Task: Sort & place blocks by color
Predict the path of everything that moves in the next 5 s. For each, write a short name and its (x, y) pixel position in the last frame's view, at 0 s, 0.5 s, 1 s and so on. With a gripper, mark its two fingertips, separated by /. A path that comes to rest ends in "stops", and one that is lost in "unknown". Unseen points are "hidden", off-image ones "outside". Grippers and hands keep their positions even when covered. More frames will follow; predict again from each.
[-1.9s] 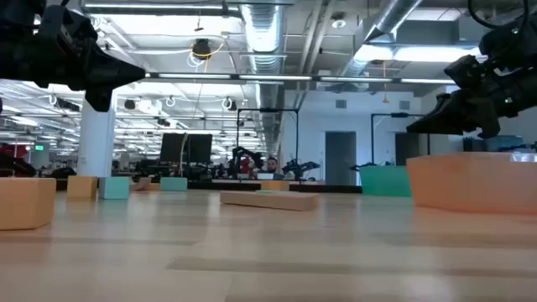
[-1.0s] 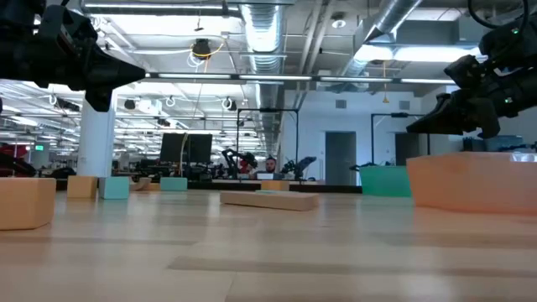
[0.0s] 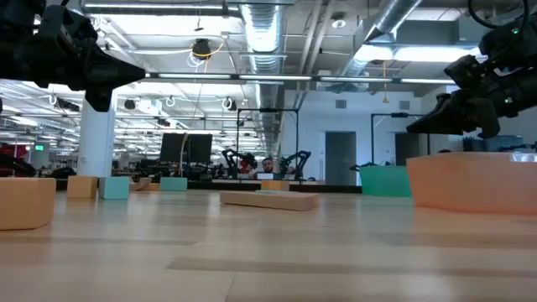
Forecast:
robot's left gripper: (145, 76)/(145, 76) (145, 74)/(145, 74) (147, 59)/(147, 59) outside outside (191, 9)/(191, 9) (139, 24)/(139, 24) outside outside (43, 172)/outside (29, 218)/outside
robot's right gripper: (408, 130)/(407, 130) (408, 130)/(407, 130) (404, 120)/(404, 120) (411, 27)/(410, 29) outside outside (326, 15)/(325, 18) (333, 21)/(330, 35) (365, 19)/(356, 49) (377, 39)/(368, 65) (392, 40)/(379, 66)

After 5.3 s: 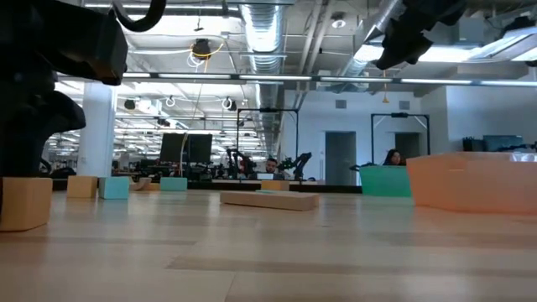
orange rectangular block: (17, 204) (59, 133) (288, 91) (368, 86) (437, 104) (458, 140) (468, 178) (473, 197) stops
robot's left gripper: (5, 225)/outside (114, 155)/(101, 151) (303, 101)/(309, 96) (380, 79)/(388, 72) (445, 96)/(456, 87) (469, 123)/(484, 117) (456, 133)/(487, 123) (403, 92)/(424, 85) (287, 101)/(291, 99) (193, 102)/(198, 99) (126, 138)/(95, 134)
robot's right gripper: (398, 41)/(384, 68) (408, 8)/(394, 41) outside outside outside outside outside outside outside (369, 31)/(361, 49) (311, 39)/(312, 62)

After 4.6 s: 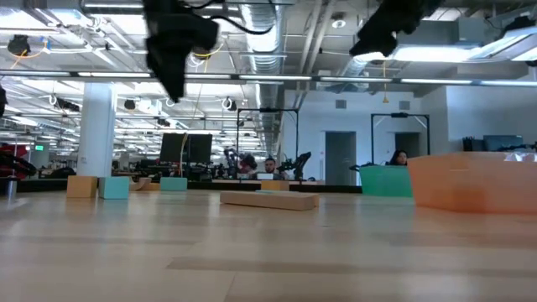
teal cube: (114, 188) (114, 188) (114, 188) (146, 151) (178, 114) (210, 76) (276, 89) (343, 102) hidden hidden hidden
robot's left gripper: (174, 103)/(178, 98) (126, 148)/(92, 146) (134, 174)/(98, 173) (123, 195)/(93, 193) (147, 167)/(136, 165) (222, 79)/(220, 71) (278, 86)/(282, 80) (347, 96)/(352, 88) (384, 129)/(390, 123) (374, 147)/(381, 140) (373, 148)/(386, 138)
robot's right gripper: (357, 37)/(349, 55) (309, 41)/(311, 65) (306, 35)/(308, 63) (307, 34)/(309, 62) (314, 40)/(316, 68) (340, 7)/(336, 37) outside/(363, 15) outside/(380, 11) outside/(385, 16) stops

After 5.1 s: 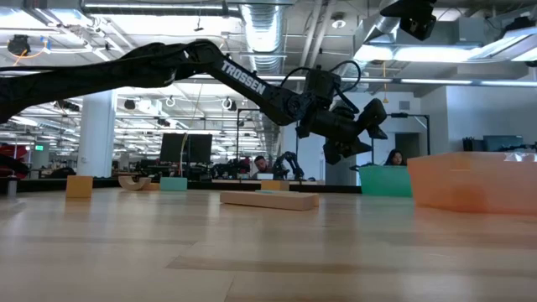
robot's left gripper: (375, 147)/(388, 137) (367, 131)/(379, 124) (303, 134)/(306, 128) (251, 65)/(250, 58) (135, 40)/(127, 29) outside outside outside outside (221, 70)/(207, 63) (429, 5)/outside
robot's right gripper: outside/(384, 14) outside/(380, 9) outside/(378, 5) outside/(373, 2) outside/(348, 10) outside/(331, 27) outside/(333, 20) outside/(333, 20) outside/(339, 12) outside outside

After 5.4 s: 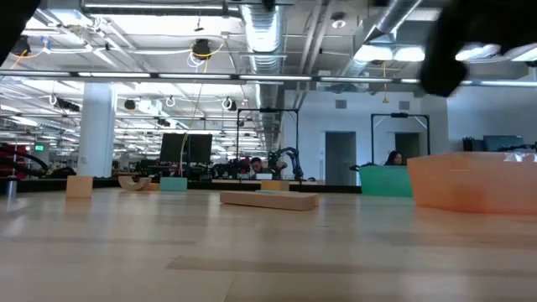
robot's left gripper: outside outside outside outside (369, 77)/(382, 53) (231, 99)/(225, 94) (188, 138)/(193, 139) (169, 172)/(175, 173) (166, 184)/(171, 186) (172, 188)/(178, 190) (173, 188)/(180, 190)
robot's right gripper: outside outside outside outside outside outside (358, 13)/(362, 40) (354, 29)/(354, 53) (357, 38)/(357, 61) stops

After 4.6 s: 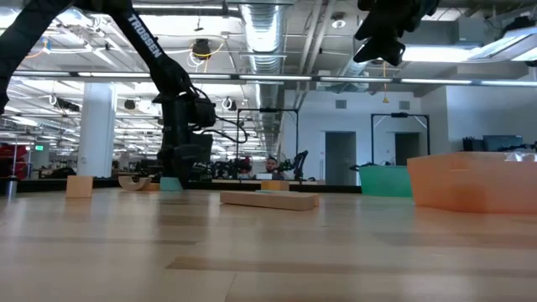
teal rectangular block: (174, 184) (174, 184) (186, 178) (237, 151) (327, 121) (364, 133) (374, 138) (378, 138) hidden hidden hidden
robot's left gripper: (177, 188)/(184, 189) (173, 189)/(180, 190) (175, 190)/(178, 189) (225, 166)/(229, 162) (334, 124)/(339, 119) (374, 140)/(380, 134) (373, 139)/(379, 135) (381, 134)/(389, 130) (375, 134)/(389, 127) (366, 145)/(380, 137) (329, 132)/(339, 125)
robot's right gripper: (358, 37)/(357, 60) (358, 37)/(357, 60) (358, 36)/(357, 59) (373, 18)/(369, 44) (375, 2)/(371, 29) (373, 1)/(368, 27) (366, 3)/(363, 28) stops

